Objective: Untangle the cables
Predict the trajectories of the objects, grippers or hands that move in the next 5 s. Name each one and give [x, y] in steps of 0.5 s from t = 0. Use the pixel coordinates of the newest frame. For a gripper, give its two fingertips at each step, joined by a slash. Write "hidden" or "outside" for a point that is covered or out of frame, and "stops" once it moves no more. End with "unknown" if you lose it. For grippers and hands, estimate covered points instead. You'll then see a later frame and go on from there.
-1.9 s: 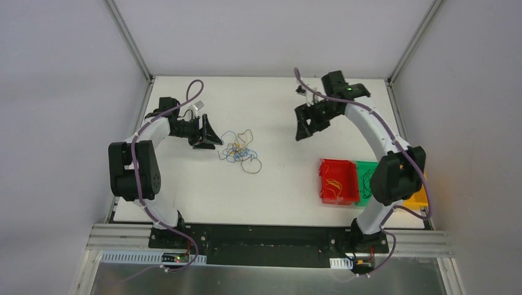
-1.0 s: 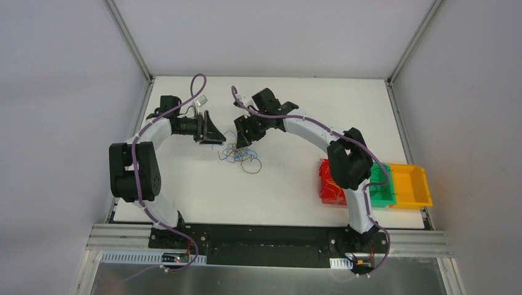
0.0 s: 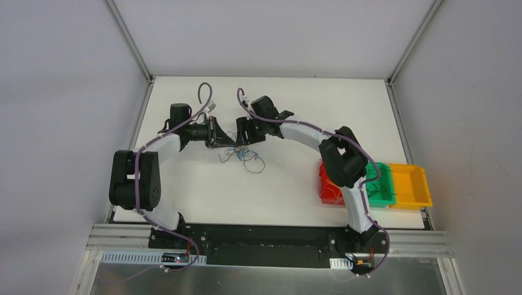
blue cable: [237, 151] [231, 107] [224, 71] [226, 68] [231, 78] [224, 69] [226, 69] [227, 71] [226, 67] [218, 43] [210, 18]
blue cable: [243, 154] [231, 147] [243, 144] [246, 146] [243, 152] [240, 149] [242, 149] [243, 149] [243, 148] [243, 145] [244, 142]
dark brown cable: [247, 156] [250, 149] [254, 146] [255, 149] [252, 150] [250, 148] [251, 148] [252, 148] [253, 148] stops
yellow cable: [239, 148] [232, 131] [228, 123] [238, 118] [235, 124] [216, 114] [224, 117] [230, 118] [228, 116] [236, 123] [252, 141]
robot's left gripper: [236, 142]/[236, 142] [229, 81]/[229, 81] [211, 29]/[211, 29] [217, 42]/[217, 42] [220, 42]/[220, 42] [217, 36]/[218, 36] [216, 34]/[216, 34] [217, 34]/[217, 33] [216, 31]/[216, 30] [201, 13]/[202, 13] outside
robot's right gripper: [236, 146]/[246, 143] [242, 146]/[251, 144] [255, 143]/[255, 143] [253, 145]/[265, 140] [241, 123]/[251, 113] [233, 117]/[233, 117] [241, 117]/[250, 112] [249, 124]/[260, 115] [229, 119]/[241, 101] [227, 107]/[227, 107] [243, 139]/[253, 125]

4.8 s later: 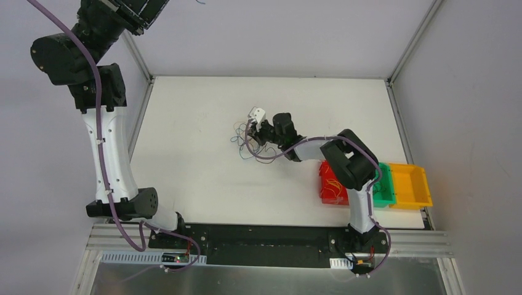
blue cable: [201, 2] [231, 53] [249, 122] [292, 137] [328, 137] [386, 144] [413, 166] [411, 177] [405, 182] [404, 183] hidden
robot's left gripper: outside [209, 27]/[209, 27] [268, 88]/[268, 87] [296, 116]/[296, 116] [297, 110]/[296, 111] [266, 106]/[270, 107] [263, 112]/[268, 114] stops
robot's right gripper: [246, 132]/[246, 132] [246, 125]/[257, 108] [270, 111]/[284, 92] [292, 130]/[298, 121] [323, 123]/[323, 123] [392, 130]/[392, 130] [435, 141]/[435, 141] [417, 167]/[417, 167] [408, 179]/[408, 179] [409, 179]/[409, 179] [404, 182]/[405, 182]

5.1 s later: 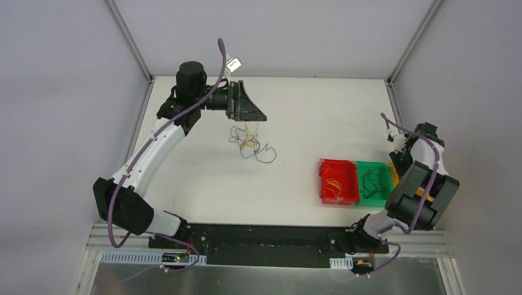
blue cable: [244, 143] [244, 143] [244, 143] [244, 143] [244, 143] [245, 144] [237, 139] [231, 148] [225, 148] [205, 138] [180, 183]
dark brown cable: [256, 147] [256, 147] [256, 147] [256, 147] [255, 147] [255, 147] [259, 142] [286, 130] [283, 110] [288, 81] [323, 72]
yellow cable: [251, 134] [251, 134] [251, 134] [251, 134] [250, 135] [250, 137] [240, 135] [267, 131] [269, 128] [293, 141] [336, 127]
robot's left gripper: [260, 114]/[267, 116] [238, 109]/[247, 107] [231, 138]/[241, 135] [231, 142]/[240, 138] [236, 133]/[245, 129] [254, 140]/[262, 138] [240, 128]/[241, 128] [189, 139]/[189, 139] [192, 143]/[192, 143] [175, 158]/[176, 158] [168, 156]/[173, 155]
robot's right gripper: [401, 182]/[407, 181] [405, 155]/[424, 153] [307, 138]/[319, 135] [263, 150]/[275, 146] [268, 147]/[268, 147] [267, 148]/[267, 148] [282, 143]/[282, 143] [319, 112]/[319, 112] [308, 82]/[308, 82] [328, 41]/[328, 41] [340, 37]/[340, 37]

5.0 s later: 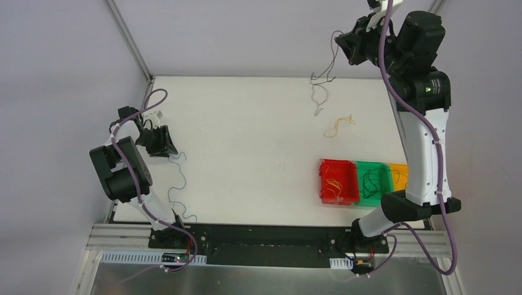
dark brown cable: [325, 72] [276, 92] [290, 127] [333, 121] [358, 138] [384, 155] [395, 160] [383, 175] [375, 180] stops
robot's left gripper: [169, 155]/[177, 153] [194, 126]/[208, 128] [238, 119]/[247, 133] [237, 124]/[248, 137] [236, 129]/[247, 141] [234, 133]/[246, 145] [234, 134]/[246, 147] [234, 135]/[245, 147] [233, 136]/[245, 148] [231, 138]/[244, 151] [230, 139]/[243, 151]
robot's right gripper: [337, 38]/[337, 38] [303, 53]/[303, 53] [290, 101]/[290, 101] [355, 88]/[355, 88] [419, 115]/[419, 115] [415, 136]/[415, 136] [435, 137]/[435, 137] [408, 162]/[408, 162] [392, 172]/[392, 172] [377, 174]/[377, 174] [371, 178]/[374, 177]

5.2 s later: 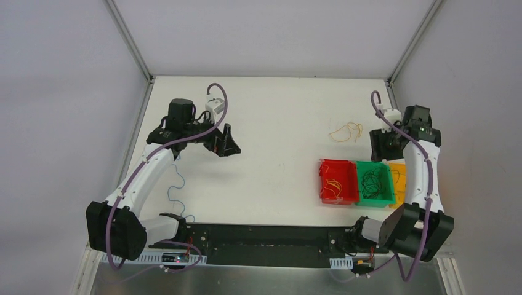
blue cable: [178, 187] [178, 187] [178, 187] [178, 187] [178, 187] [178, 187] [178, 187] [178, 187] [178, 187] [213, 161] [246, 154]
yellow cable: [347, 132] [347, 132] [347, 133] [344, 139] [333, 151] [333, 173] [344, 173] [342, 185] stops
robot's left gripper: [227, 139]/[241, 150] [210, 139]/[225, 138] [211, 139]/[226, 138] [206, 138]/[221, 136] [191, 138]/[208, 133] [182, 143]/[200, 136] [183, 143]/[200, 137] [177, 152]/[196, 144] [164, 170]/[183, 165] [212, 161]/[213, 161] [247, 142]/[247, 142]
robot's right gripper: [372, 159]/[386, 157] [350, 131]/[372, 132] [346, 129]/[365, 130] [348, 129]/[348, 129] [342, 152]/[342, 152] [350, 166]/[350, 166] [357, 162]/[357, 162] [340, 179]/[346, 176] [333, 160]/[354, 152] [329, 158]/[351, 150] [327, 152]/[349, 145]

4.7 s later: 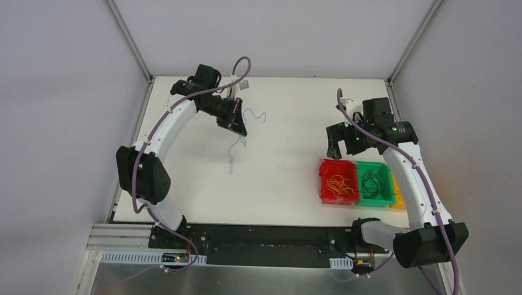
blue cable: [243, 136] [248, 169] [246, 174] [241, 174] [245, 178] [244, 181] [243, 182] [250, 180] [270, 173] [326, 147] [369, 143]
robot's left gripper: [246, 134]/[246, 134] [241, 168]/[242, 168] [238, 182]/[238, 182] [231, 173]/[241, 174] [203, 151]/[214, 145] [204, 150]/[214, 142] [205, 151]/[215, 142] [206, 151]/[215, 142] [205, 151]/[215, 142] [202, 149]/[215, 139] [201, 143]/[214, 135]
robot's right gripper: [328, 154]/[350, 146] [323, 153]/[342, 146] [289, 177]/[298, 156] [271, 180]/[275, 157] [258, 176]/[265, 156] [263, 190]/[255, 169] [249, 185]/[241, 164] [242, 179]/[239, 176] [248, 174]/[248, 174] [289, 124]/[289, 124] [395, 132]/[395, 132]

